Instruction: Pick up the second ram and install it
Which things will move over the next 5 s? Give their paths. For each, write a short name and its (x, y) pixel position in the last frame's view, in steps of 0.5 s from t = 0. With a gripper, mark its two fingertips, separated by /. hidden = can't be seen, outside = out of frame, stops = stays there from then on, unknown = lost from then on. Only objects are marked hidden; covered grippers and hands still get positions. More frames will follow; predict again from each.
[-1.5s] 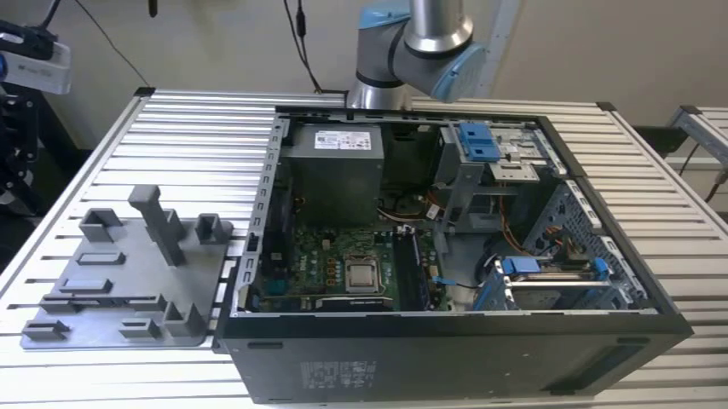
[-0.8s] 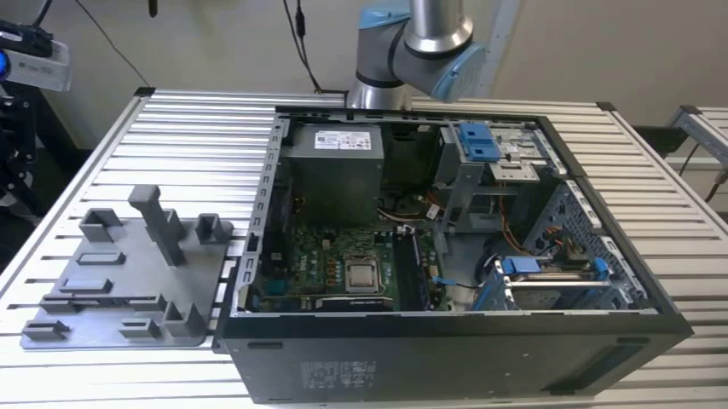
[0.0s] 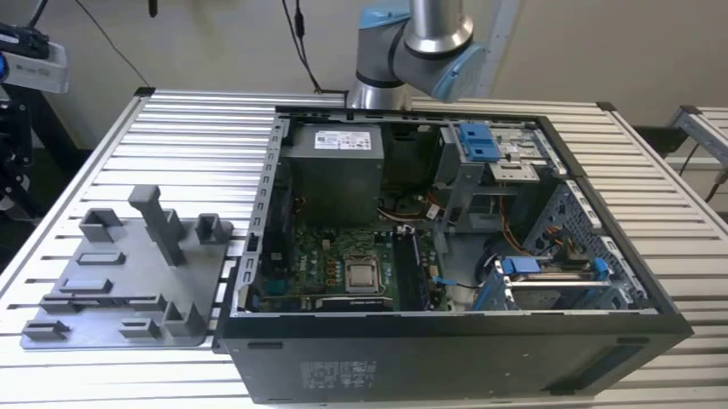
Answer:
gripper: (32, 216)/(32, 216) (32, 216)/(32, 216) (32, 216)/(31, 216) (37, 210)/(27, 223) (40, 204)/(22, 229) (41, 201)/(19, 231) (41, 201)/(19, 232) (42, 202)/(20, 233) (45, 204)/(23, 234) (47, 206)/(26, 237) (50, 210)/(29, 241)

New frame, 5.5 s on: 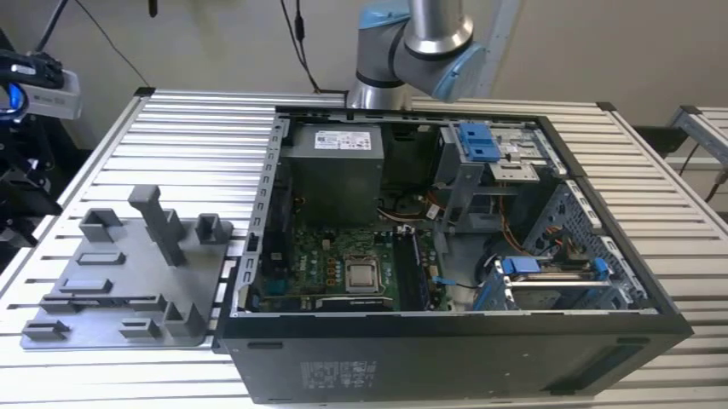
gripper: (52, 214)/(32, 245) (54, 218)/(34, 248) (56, 221)/(36, 251) (58, 223)/(39, 253) (60, 226)/(42, 256) (62, 229)/(44, 259) (65, 232)/(48, 262) (68, 236)/(51, 266) (71, 240)/(54, 269) (74, 243)/(58, 273) (77, 247)/(61, 276)

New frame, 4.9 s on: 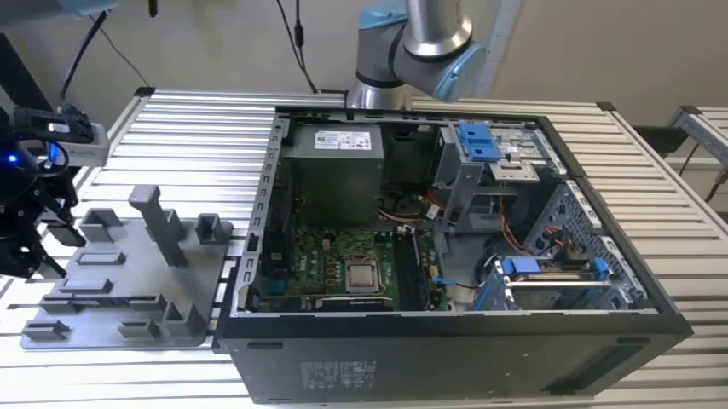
gripper: (76, 246)/(61, 276) (79, 250)/(64, 279) (81, 253)/(67, 282) (84, 256)/(70, 285) (86, 259)/(73, 288) (88, 262)/(75, 291) (91, 266)/(78, 294) (94, 270)/(81, 298) (95, 275)/(83, 304) (97, 279)/(86, 308) (101, 283)/(89, 311)

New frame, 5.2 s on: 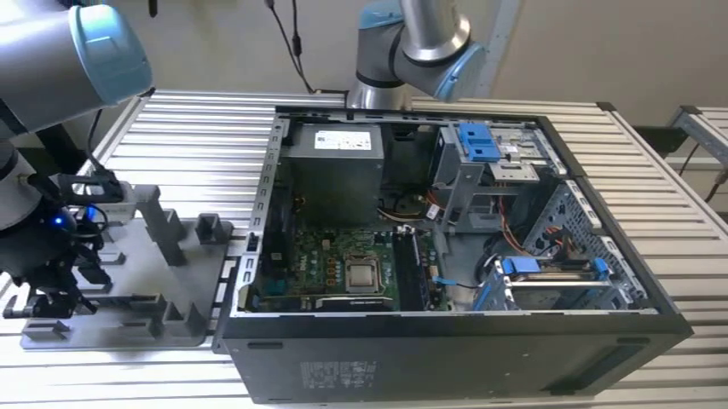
gripper: (102, 284)/(91, 312) (105, 285)/(94, 313) (106, 286)/(95, 314) (107, 287)/(96, 315) (107, 288)/(97, 316) (108, 288)/(97, 316) (106, 292)/(99, 312) (104, 298)/(102, 306) stops

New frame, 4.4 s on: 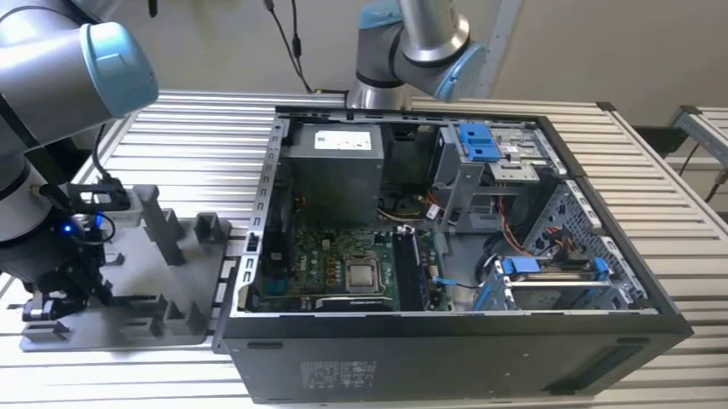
RAM stick: (101, 301) (101, 301) (101, 301) (100, 300) (99, 298) (97, 296) (96, 294) (94, 291) (92, 289) stops
gripper: (103, 301)/(102, 303) (104, 301)/(102, 303) (103, 301)/(102, 303) (102, 299)/(101, 302) (100, 297)/(99, 299) (98, 295)/(97, 297) (96, 292)/(95, 295) (94, 291)/(93, 293) (93, 288)/(91, 291) (90, 286)/(89, 288) (89, 284)/(87, 286)

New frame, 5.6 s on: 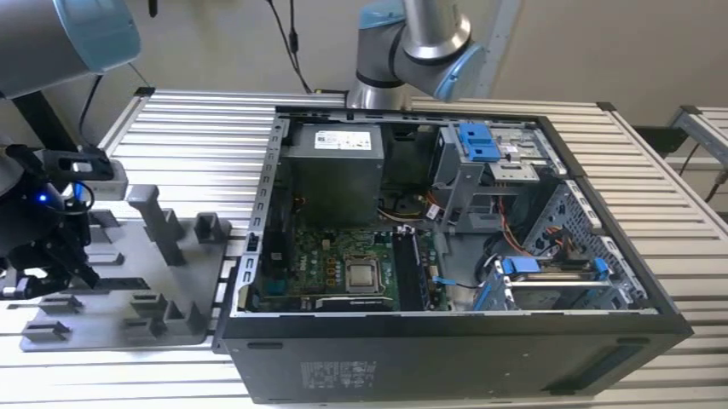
RAM stick: (89, 284) (87, 281) (85, 278) (83, 276) (81, 273) (79, 269) (75, 264) (72, 260) (68, 256) (63, 249) (60, 245)
gripper: (90, 283)/(88, 286) (88, 281)/(87, 284) (86, 278)/(85, 281) (83, 275)/(82, 278) (81, 272)/(80, 275) (78, 269)/(76, 272) (74, 264)/(72, 267) (69, 259)/(68, 262) (65, 253)/(63, 256) (59, 247)/(58, 250) (54, 240)/(52, 244)

